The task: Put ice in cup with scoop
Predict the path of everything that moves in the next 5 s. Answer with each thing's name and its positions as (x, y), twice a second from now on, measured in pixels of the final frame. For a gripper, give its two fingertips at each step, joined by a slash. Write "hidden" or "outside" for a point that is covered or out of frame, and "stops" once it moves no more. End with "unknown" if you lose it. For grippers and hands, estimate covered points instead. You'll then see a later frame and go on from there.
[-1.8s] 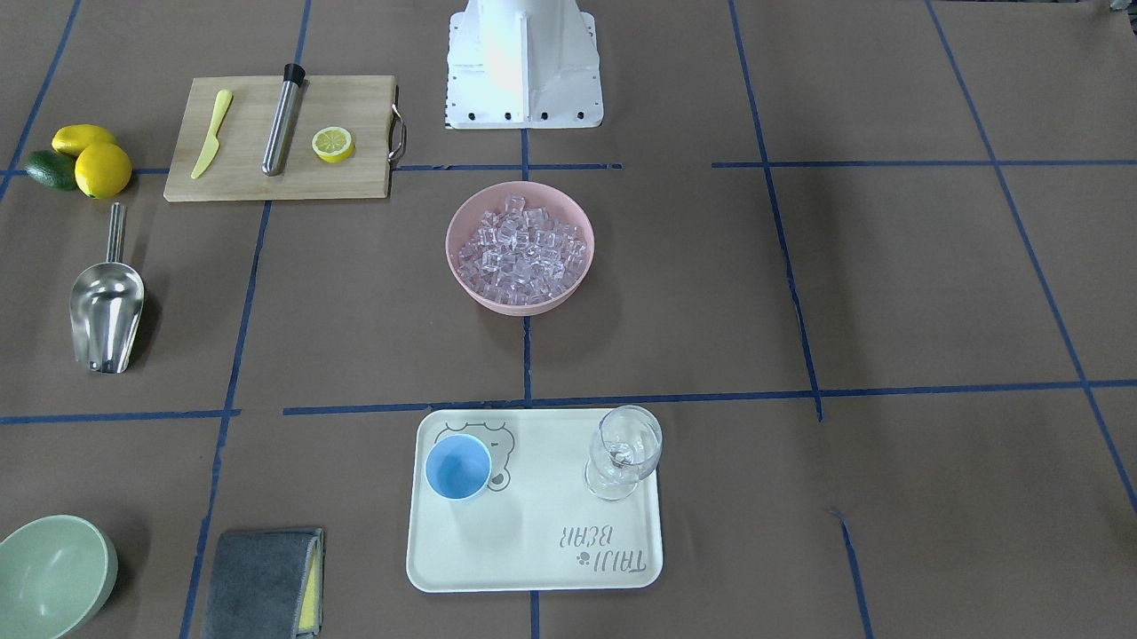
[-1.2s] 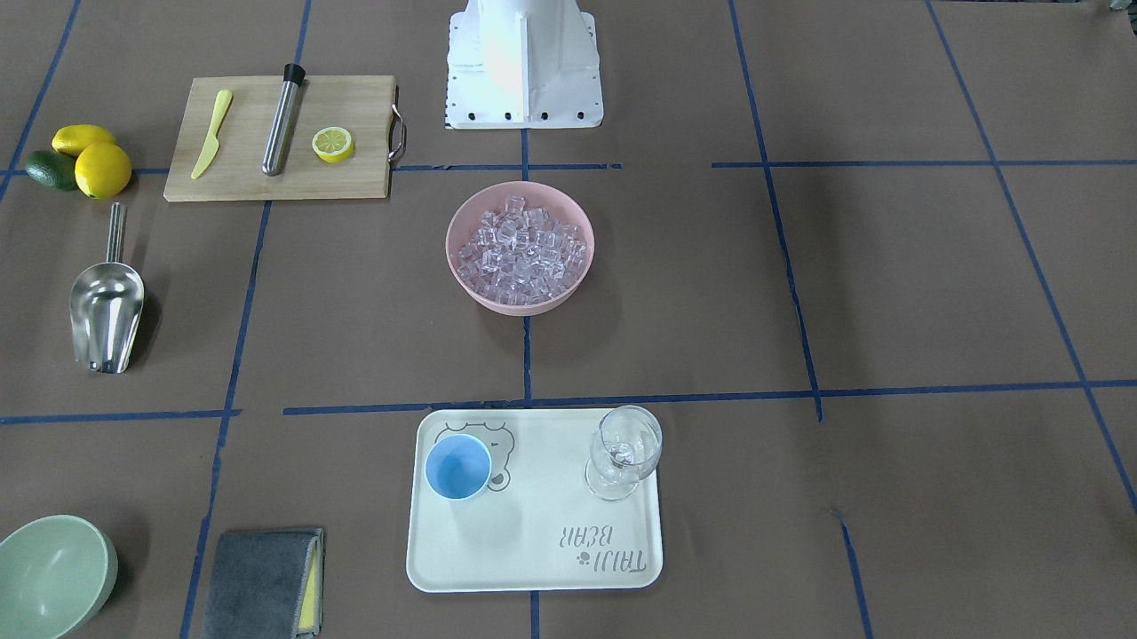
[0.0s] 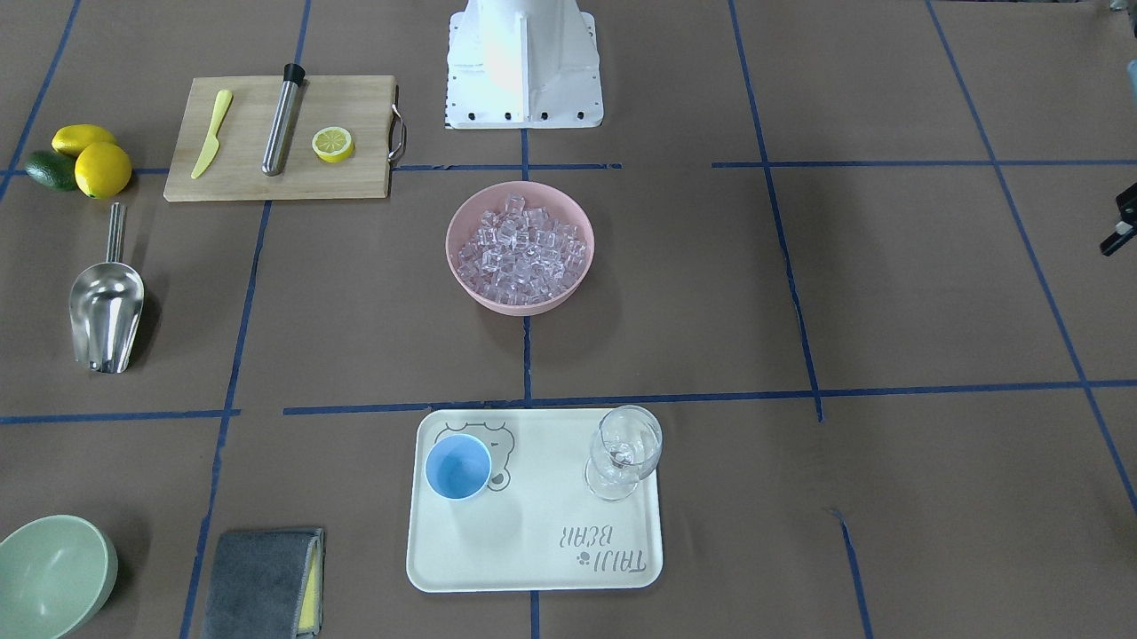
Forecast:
metal ice scoop: (107, 304) (107, 304) (107, 304) (107, 304) (107, 304) (107, 304) (107, 304) (92, 301) (68, 297) (75, 298) (129, 307)
robot's left gripper: (1110, 305)/(1041, 260) (1009, 319)/(952, 266) (934, 327)/(887, 268) (879, 339)/(835, 282) (872, 338)/(829, 280) (872, 337)/(828, 279) (871, 336)/(828, 278) stops
robot's right gripper: outside (2, 262)/outside (91, 238)/(21, 241) (124, 240)/(59, 242) (143, 239)/(80, 241) (153, 239)/(91, 242) (145, 244)/(102, 245) (132, 244)/(117, 245) (111, 236)/(96, 237) (118, 233)/(102, 237) (174, 248)/(157, 255)

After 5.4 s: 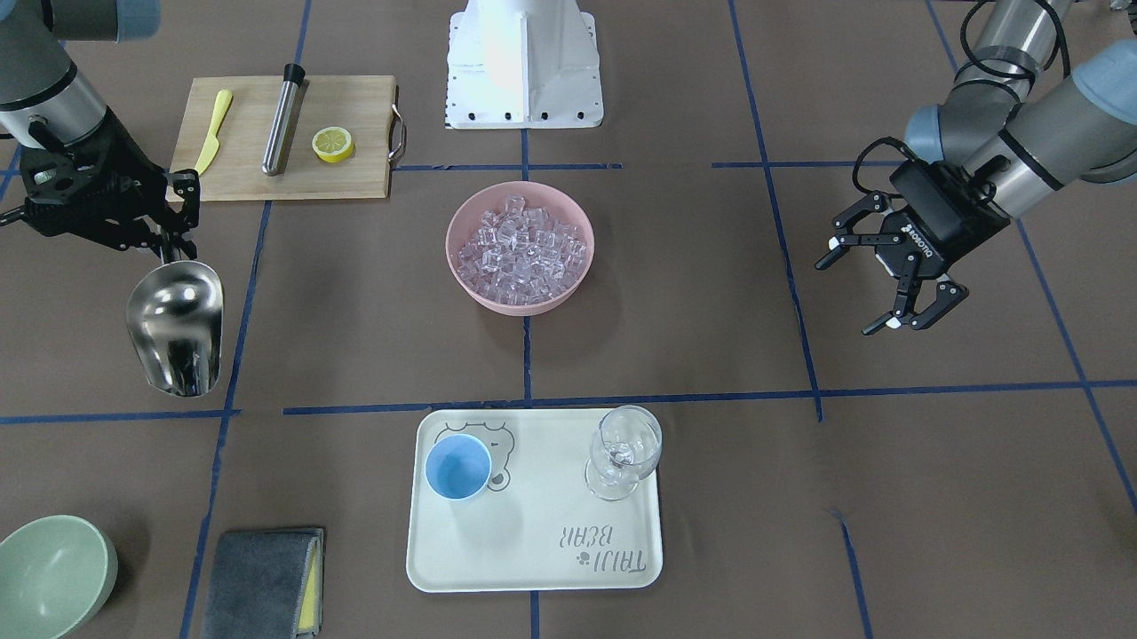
metal ice scoop: (174, 314) (198, 305) (246, 289) (308, 269) (329, 263) (348, 257) (365, 251) (382, 245) (395, 239) stops
robot's left gripper: (865, 331)/(821, 272) (862, 332)/(819, 273) (845, 331)/(804, 271) (835, 328)/(795, 269) (753, 327)/(720, 272) (661, 297)/(638, 248) (628, 281)/(610, 233) (606, 272)/(591, 224) (589, 271)/(577, 222) (594, 282)/(579, 231) (599, 289)/(584, 238)
robot's right gripper: (192, 256)/(175, 262) (168, 259)/(148, 266) (207, 238)/(190, 246) (229, 231)/(216, 241) (248, 234)/(238, 245) (259, 230)/(250, 241) (281, 227)/(273, 238) (297, 219)/(290, 231) (308, 214)/(301, 225) stops

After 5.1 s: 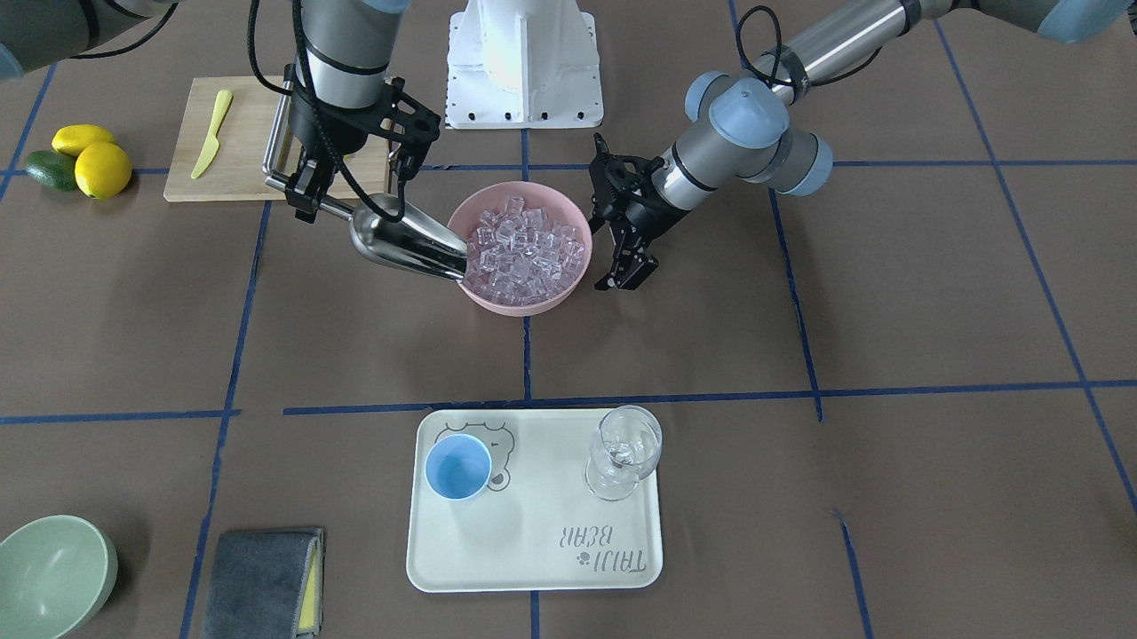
metal ice scoop: (398, 234) (404, 218) (405, 205) (415, 209) (428, 219) (435, 225) (442, 230) (449, 228) (463, 233) (477, 239) (481, 249)
robot's right gripper: (311, 204)/(305, 216) (324, 184)/(320, 195) (327, 173)/(325, 185) (327, 174)/(326, 186) (352, 187)/(352, 200) (358, 199)/(358, 211) (364, 200)/(365, 213) (370, 199)/(371, 211) (383, 207)/(385, 219) (403, 223)/(405, 234) (406, 242)/(408, 253)

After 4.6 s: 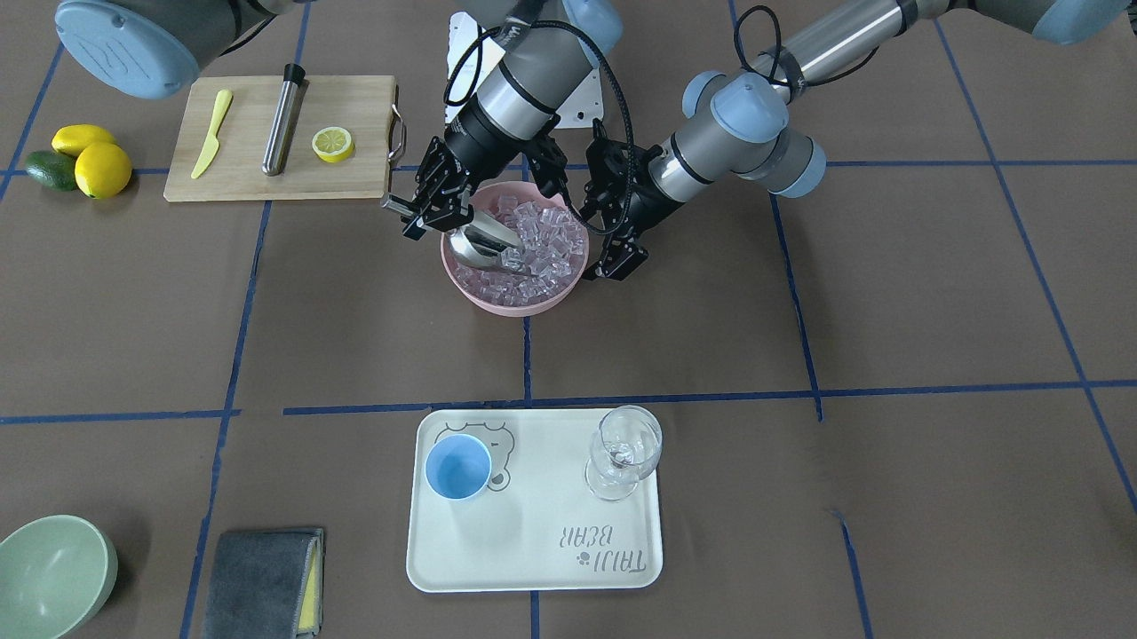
metal ice scoop: (480, 240) (482, 250) (482, 261) (476, 271) (479, 275) (481, 276) (479, 273) (477, 270) (468, 265) (450, 258) (408, 285)
clear ice cubes: (519, 261) (524, 264) (527, 268) (524, 275) (527, 274) (524, 273) (503, 273) (483, 273) (462, 270) (442, 264) (401, 289)
robot's left gripper: (586, 278)/(574, 228) (585, 278)/(574, 228) (586, 279)/(574, 229) (586, 280)/(574, 229) (587, 280)/(575, 230) (589, 283)/(577, 232) (590, 284)/(577, 233) (589, 284)/(577, 233) (590, 285)/(577, 234) (616, 304)/(599, 253) (679, 345)/(649, 293)
robot's right gripper: (404, 225)/(406, 236) (406, 243)/(408, 254) (399, 262)/(400, 273) (387, 280)/(388, 291) (393, 290)/(393, 301) (403, 293)/(402, 305) (409, 295)/(409, 306) (405, 295)/(404, 307) (391, 287)/(389, 300) (371, 271)/(366, 284) (315, 252)/(305, 265)

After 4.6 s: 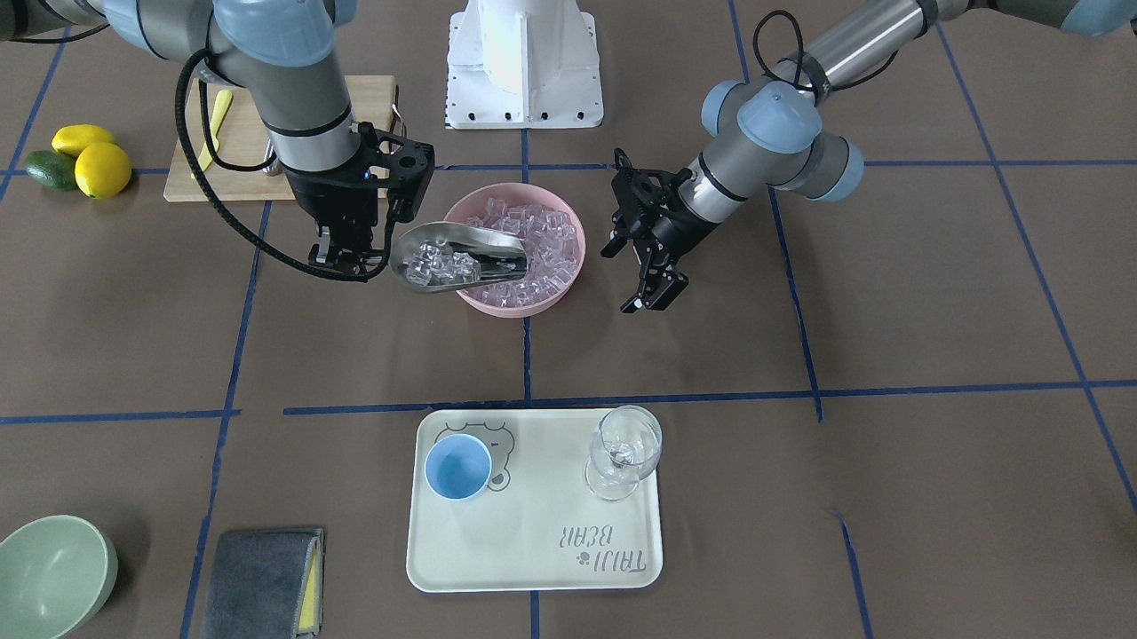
metal ice scoop: (448, 257) (401, 290) (353, 323) (347, 376) (361, 398) (380, 402) (390, 402) (387, 395) (384, 389) stops
clear ice cubes: (439, 263) (393, 294) (348, 325) (343, 374) (357, 395) (377, 399) (390, 403) (396, 407) (401, 412) (438, 448) (465, 474)
robot's left gripper: (623, 310)/(605, 259) (695, 354)/(662, 302) (797, 399)/(747, 347) (945, 436)/(873, 388) (1030, 447)/(947, 404) (1056, 438)/(973, 398) stops
robot's right gripper: (366, 268)/(361, 281) (304, 249)/(293, 261) (280, 265)/(265, 276) (297, 314)/(282, 324) (306, 344)/(290, 354) (325, 329)/(309, 338) (338, 314)/(322, 323) (326, 304)/(310, 313) (322, 296)/(306, 305) (323, 301)/(307, 311) (313, 297)/(297, 307)

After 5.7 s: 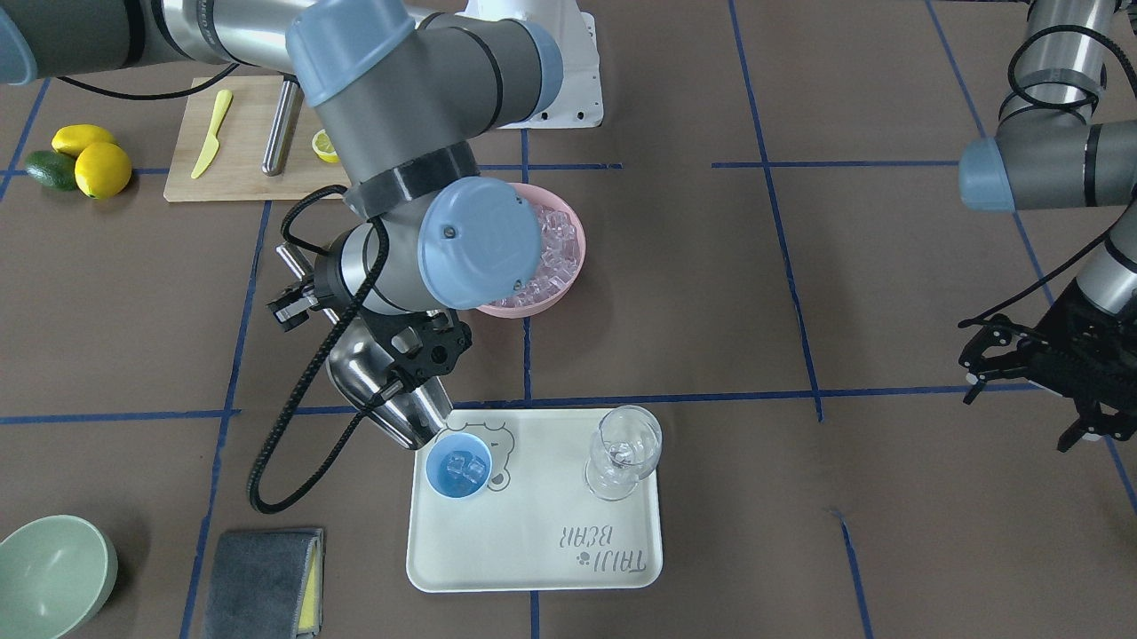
metal ice scoop: (380, 375) (305, 347) (229, 320) (153, 293) (97, 291) (41, 291) (30, 293) (74, 297) (119, 302) (130, 304) (140, 307)
robot's left gripper: (1057, 440)/(972, 398) (1078, 451)/(987, 405) (1125, 449)/(1028, 407) outside/(1079, 404) outside outside stops
robot's right gripper: (313, 285)/(297, 295) (253, 252)/(234, 262) (176, 219)/(155, 228) (116, 219)/(94, 227) (72, 198)/(51, 205) (29, 195)/(6, 197) (35, 221)/(16, 223) (106, 228)/(90, 229) (167, 250)/(153, 250) (178, 247)/(164, 248) (190, 242)/(143, 245)

